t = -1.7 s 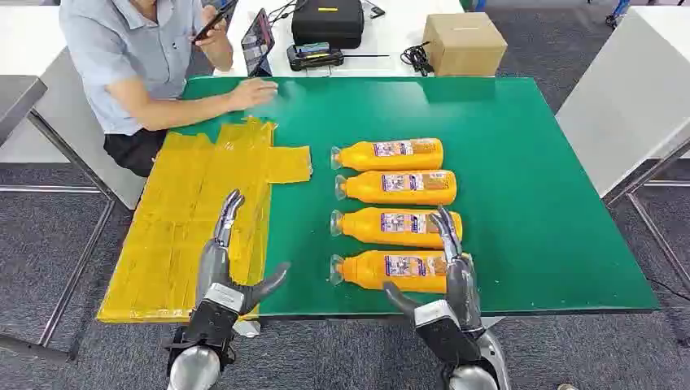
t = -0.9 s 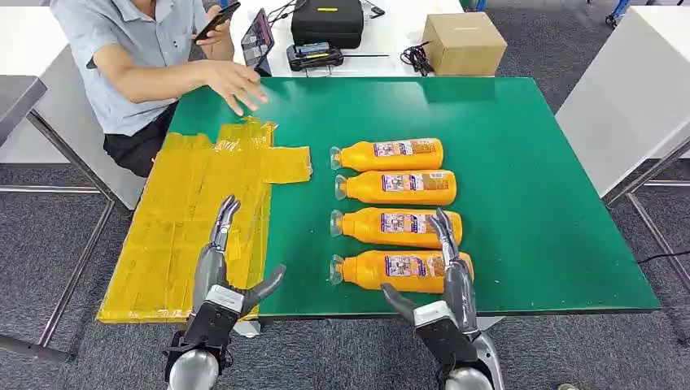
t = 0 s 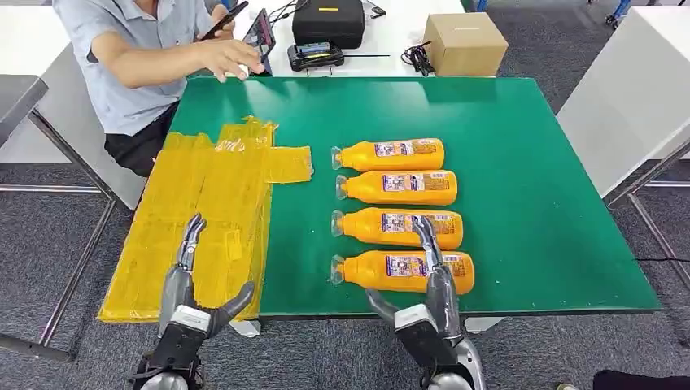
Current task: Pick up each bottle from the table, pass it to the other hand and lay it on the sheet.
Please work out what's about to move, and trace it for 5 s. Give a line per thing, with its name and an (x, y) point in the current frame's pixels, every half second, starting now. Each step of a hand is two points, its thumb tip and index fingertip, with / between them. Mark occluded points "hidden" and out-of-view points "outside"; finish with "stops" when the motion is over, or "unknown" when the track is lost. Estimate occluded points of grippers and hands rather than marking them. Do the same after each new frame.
left robot hand: (252, 283)/(205, 220) (268, 281)/(223, 216) (283, 280)/(239, 213) (287, 282)/(246, 214) (290, 283)/(250, 214) (295, 285)/(257, 215) (298, 287)/(262, 214) (301, 288)/(266, 215) (303, 288)/(269, 215) (306, 289)/(274, 216) (311, 291)/(280, 217)
right robot hand: (368, 291)/(415, 221) (382, 292)/(414, 226) (398, 298)/(414, 235) (412, 308)/(424, 248) (421, 308)/(435, 250) (427, 303)/(438, 246) (423, 299)/(435, 243) (421, 297)/(432, 240) (418, 295)/(428, 238) (414, 292)/(422, 236) (411, 289)/(413, 232)
human hand (seated person's right) on the left: (250, 52)/(263, 69) (244, 27)/(258, 40) (238, 11)/(253, 18) (239, 25)/(257, 29) (246, 34)/(265, 42) (246, 34)/(264, 41) (244, 32)/(263, 40) (242, 33)/(261, 38) (239, 34)/(256, 35) (237, 35)/(254, 35) (236, 40)/(253, 38)
human hand (seated person's left) on the right: (220, 6)/(213, 30) (225, 7)/(226, 29) (231, 9)/(238, 29) (235, 16)/(247, 34) (240, 22)/(254, 38) (240, 22)/(255, 38) (239, 22)/(254, 38) (239, 22)/(254, 38) (237, 22)/(253, 38) (236, 25)/(251, 41) (235, 28)/(250, 44)

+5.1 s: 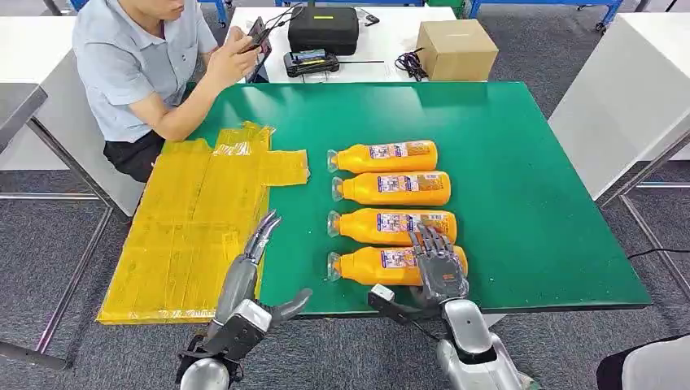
orange detergent bottle: (401, 267) (401, 267) (400, 265) (392, 262) (384, 254) (375, 245) (370, 240) (329, 248) (308, 242) (319, 237) (311, 233)
left robot hand: (312, 291)/(280, 218) (313, 291)/(281, 218) (309, 288)/(275, 215) (300, 279)/(262, 223) (312, 288)/(281, 231) (324, 296)/(300, 239) (332, 302)/(312, 243) (313, 265)/(272, 221) (320, 256)/(284, 200) (334, 265)/(299, 213) (330, 256)/(290, 210)
right robot hand: (411, 289)/(411, 232) (411, 291)/(406, 248) (412, 290)/(412, 245) (408, 290)/(406, 246) (394, 282)/(397, 237) (381, 274)/(387, 228) (372, 269)/(381, 223) (341, 279)/(344, 233) (321, 278)/(325, 231) (332, 277)/(337, 229) (319, 280)/(329, 222)

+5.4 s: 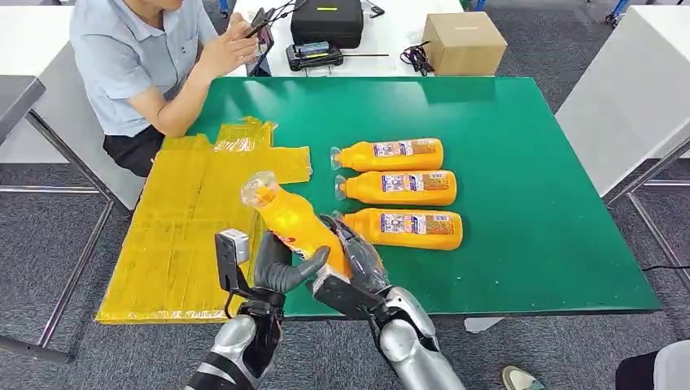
orange detergent bottle: (304, 231) (306, 226) (289, 220) (248, 220) (235, 237) (226, 241) (226, 237) (226, 232) stops
orange detergent bottle: (400, 228) (400, 228) (400, 228) (400, 228) (400, 228) (400, 228) (400, 228) (400, 228) (400, 228) (401, 232) (404, 245)
left robot hand: (327, 249)/(284, 207) (328, 248)/(282, 208) (308, 243)/(285, 192) (267, 239)/(261, 192) (258, 250)/(252, 209) (252, 255)/(244, 212) (263, 247)/(245, 194) (274, 239)/(246, 176) (288, 244)/(250, 168) (304, 264)/(256, 176) (307, 264)/(259, 177)
right robot hand: (309, 282)/(322, 217) (305, 284)/(328, 217) (312, 297)/(332, 228) (316, 294)/(331, 219) (316, 294)/(330, 220) (315, 293)/(331, 221) (328, 285)/(343, 215) (341, 277)/(355, 208) (364, 267)/(378, 203) (393, 261)/(405, 201) (386, 270)/(388, 211)
human hand (seated person's right) on the left: (236, 31)/(251, 28) (235, 30)/(250, 26) (237, 47)/(252, 51) (248, 68)/(260, 77) (256, 79)/(267, 90) (256, 76)/(268, 87) (252, 63)/(265, 72) (249, 49)/(263, 57) (276, 95)/(288, 107) (338, 207)/(343, 231) (348, 226)/(349, 250)
human hand (seated person's left) on the right: (237, 15)/(249, 34) (236, 14)/(249, 33) (238, 13)/(252, 33) (240, 15)/(252, 37) (241, 18)/(252, 39) (241, 18)/(252, 38) (240, 17)/(252, 37) (239, 16)/(252, 35) (242, 17)/(257, 35) (250, 20)/(266, 38) (252, 25)/(268, 43)

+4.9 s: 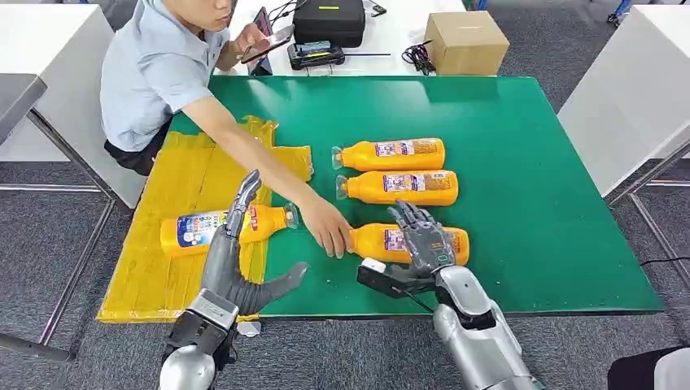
orange detergent bottle: (225, 229) (224, 228) (219, 190) (218, 133) (220, 128) stops
orange detergent bottle: (405, 245) (402, 247) (402, 247) (402, 247) (402, 247) (401, 247) (400, 245) (397, 245) (387, 252) (374, 251) (357, 239)
left robot hand: (306, 264)/(259, 177) (305, 268)/(259, 182) (301, 276)/(258, 190) (302, 280)/(261, 195) (303, 283)/(262, 198) (307, 285)/(268, 200) (318, 287)/(283, 200) (318, 282)/(282, 198) (302, 269)/(261, 194) (302, 270)/(264, 200) (326, 294)/(303, 224)
right robot hand: (386, 268)/(389, 208) (393, 276)/(389, 217) (404, 279)/(395, 221) (412, 279)/(403, 225) (422, 277)/(415, 224) (428, 274)/(424, 223) (429, 270)/(429, 223) (424, 273)/(427, 229) (414, 284)/(419, 239) (399, 288)/(406, 240) (377, 279)/(386, 227)
human hand (seated person's right) on the left: (347, 226)/(351, 250) (302, 217)/(295, 243) (228, 171)/(221, 196) (223, 113)/(223, 135) (221, 78)/(226, 95) (188, 29)/(193, 31) (176, 17)/(175, 20) (220, 29)/(234, 36) (231, 28)/(248, 34) (238, 27)/(257, 32) (237, 26)/(257, 30)
human hand (seated person's left) on the right: (252, 25)/(268, 43) (249, 24)/(264, 44) (237, 21)/(237, 47) (226, 18)/(205, 50) (226, 17)/(209, 49) (230, 17)/(229, 42) (236, 18)/(246, 37) (240, 19)/(249, 39) (240, 21)/(251, 38) (240, 20)/(252, 36) (240, 15)/(252, 32)

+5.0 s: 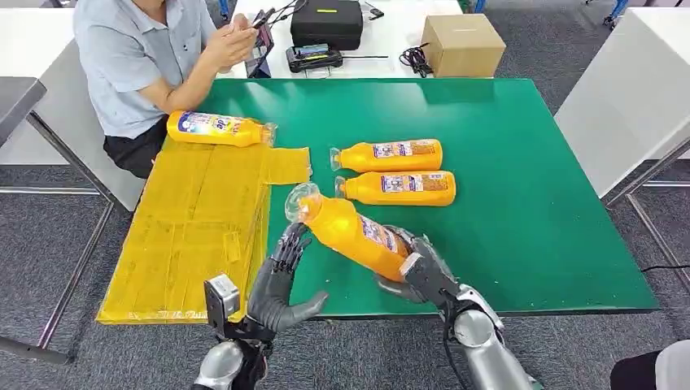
orange detergent bottle: (357, 239) (336, 239) (328, 242) (320, 240) (313, 235) (306, 230) (274, 215) (252, 227) (230, 235) (231, 231) (232, 226)
left robot hand: (326, 294)/(303, 224) (334, 274)/(293, 215) (338, 269)/(301, 201) (336, 264)/(300, 196) (333, 259)/(293, 201) (329, 253)/(285, 206) (289, 241)/(291, 185) (272, 248)/(274, 201) (257, 254)/(254, 199) (264, 249)/(265, 193) (272, 243)/(275, 186)
right robot hand: (377, 279)/(386, 227) (356, 283)/(362, 232) (346, 288)/(355, 235) (342, 291)/(352, 236) (344, 294)/(353, 234) (346, 297)/(353, 232) (345, 290)/(355, 223) stops
human hand (seated person's right) on the left: (237, 26)/(257, 30) (237, 18)/(248, 13) (237, 18)/(247, 12) (231, 17)/(241, 13) (221, 14)/(231, 16) (211, 11)/(221, 18) (185, 1)/(196, 2) (209, 12)/(221, 22) (219, 18)/(233, 29) (230, 21)/(246, 31) (242, 23)/(258, 34)
human hand (bystander's) on the right: outside outside outside outside outside outside outside (624, 199)/(595, 213) (609, 199)/(580, 212) outside outside

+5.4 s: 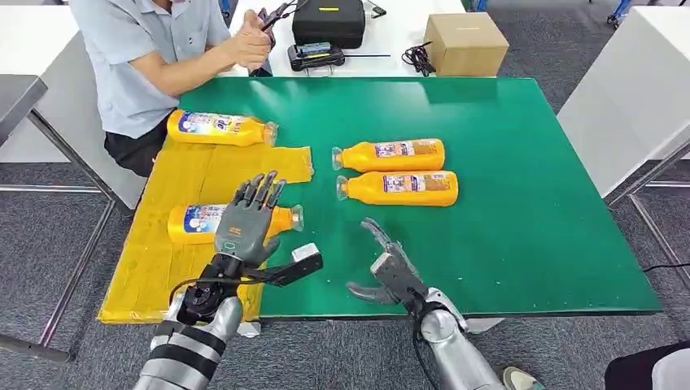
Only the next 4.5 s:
orange detergent bottle: (233, 223) (233, 223) (233, 223) (219, 197) (210, 177) (208, 166) stops
orange detergent bottle: (399, 187) (400, 187) (410, 240) (407, 240) (405, 240) (405, 240) (405, 240) (404, 236) (417, 231) (408, 228)
left robot hand: (278, 239)/(284, 181) (280, 235)/(233, 163) (275, 263)/(221, 187) (278, 263)/(226, 188) (284, 264)/(234, 189) (293, 267)/(247, 189) (299, 270)/(256, 191) (301, 271)/(260, 191) (306, 271)/(268, 190) (293, 251)/(249, 186)
right robot hand: (347, 285)/(362, 223) (372, 249)/(406, 181) (414, 262)/(441, 201) (423, 268)/(437, 210) (426, 271)/(429, 215) (418, 270)/(416, 217) (418, 266)/(416, 211) (416, 256)/(416, 205) (433, 252)/(434, 211) (426, 260)/(431, 215)
human hand (seated person's right) on the left: (251, 25)/(268, 36) (346, 158)/(355, 178) (355, 226)/(361, 247) (285, 194)/(292, 210) (236, 135)/(247, 145) (217, 34)/(236, 40) (216, 32)/(234, 38) (216, 36)/(236, 41) (185, 12)/(183, 18) (172, 2)/(158, 4)
human hand (seated person's left) on the right: (250, 11)/(266, 29) (251, 16)/(267, 36) (257, 25)/(275, 43) (248, 22)/(263, 44) (239, 19)/(252, 42) (231, 14)/(243, 36) (230, 15)/(243, 36) (226, 14)/(239, 34) (235, 17)/(246, 41) (238, 23)/(250, 45)

